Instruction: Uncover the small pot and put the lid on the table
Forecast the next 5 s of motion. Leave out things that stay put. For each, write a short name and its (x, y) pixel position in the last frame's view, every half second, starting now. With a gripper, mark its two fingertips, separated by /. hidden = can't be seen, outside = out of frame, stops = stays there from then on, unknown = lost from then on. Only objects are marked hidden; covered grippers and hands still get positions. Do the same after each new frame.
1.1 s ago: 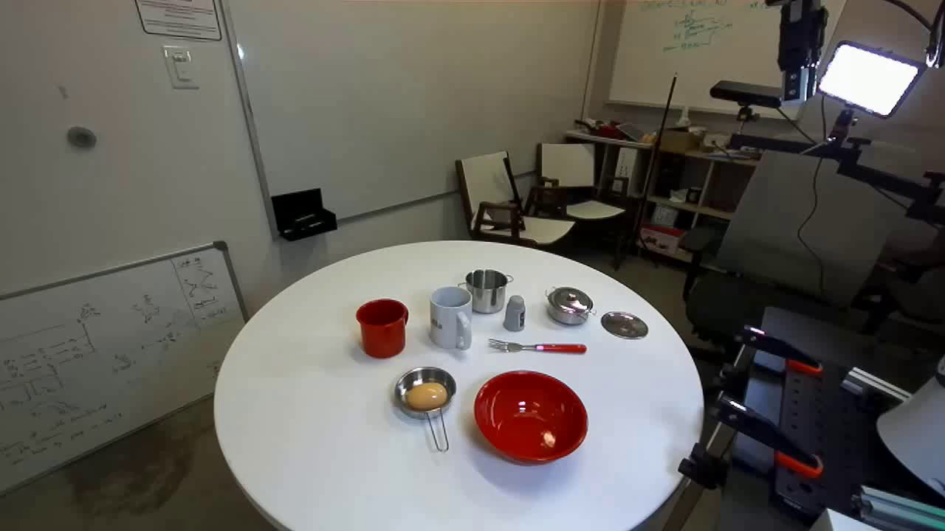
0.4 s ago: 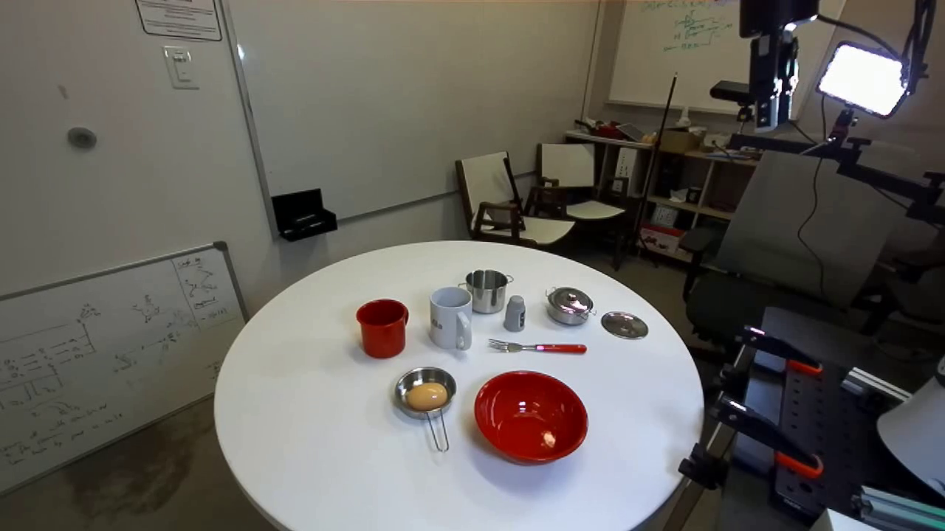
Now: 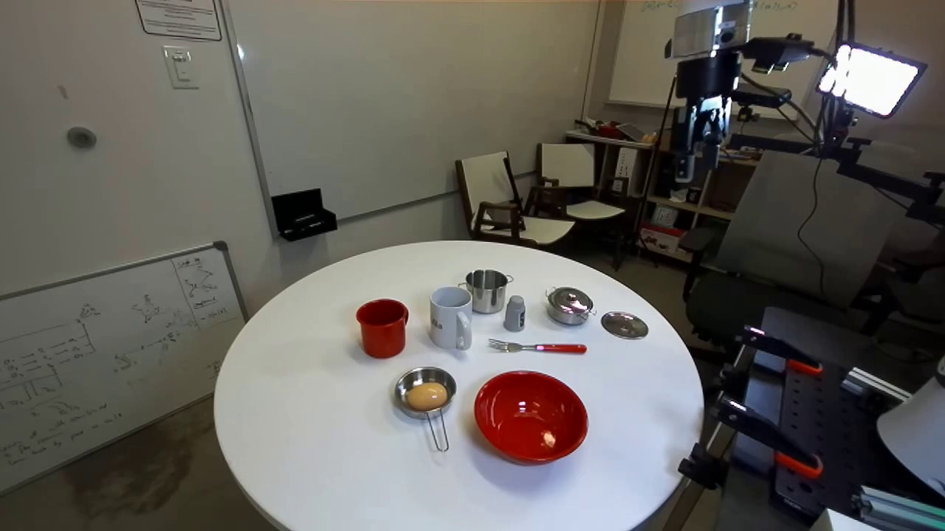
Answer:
gripper: (708, 168)/(684, 180) (659, 207)/(630, 217) (657, 213)/(626, 222) (624, 247)/(593, 254) (592, 273)/(561, 278) (587, 282)/(556, 287) (590, 284)/(559, 288) (588, 285)/(556, 289) (589, 288)/(557, 292) (582, 293)/(564, 295) (576, 295)/(570, 295)

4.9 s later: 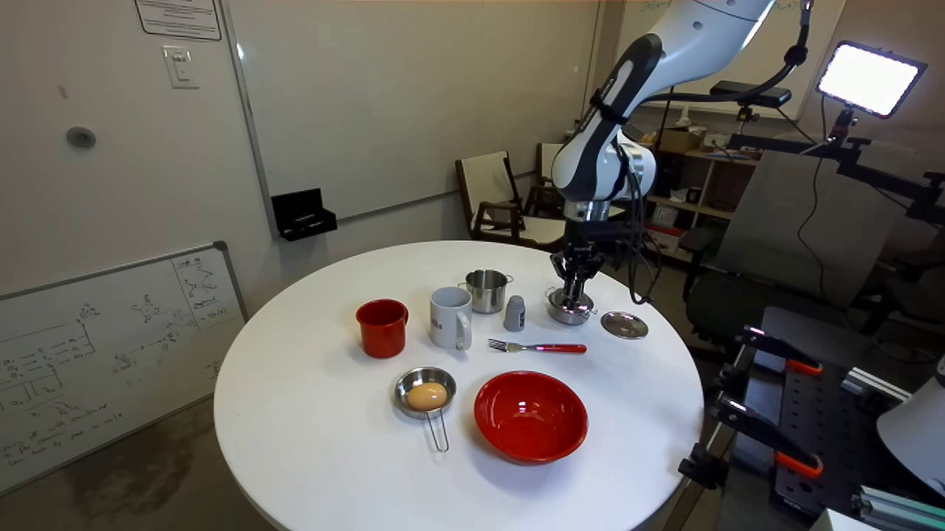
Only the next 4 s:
small shiny steel pot lid: (570, 299) (570, 288) (586, 297) (601, 317) (606, 333) (603, 336) (604, 358) (600, 371) (598, 379)
gripper: (576, 295)/(570, 296) (576, 285)/(569, 286) (591, 282)/(584, 282) (607, 311)/(601, 313) (613, 327)/(606, 328) (608, 328)/(601, 328) (613, 348)/(606, 349) (614, 353)/(602, 353) (619, 347)/(589, 348)

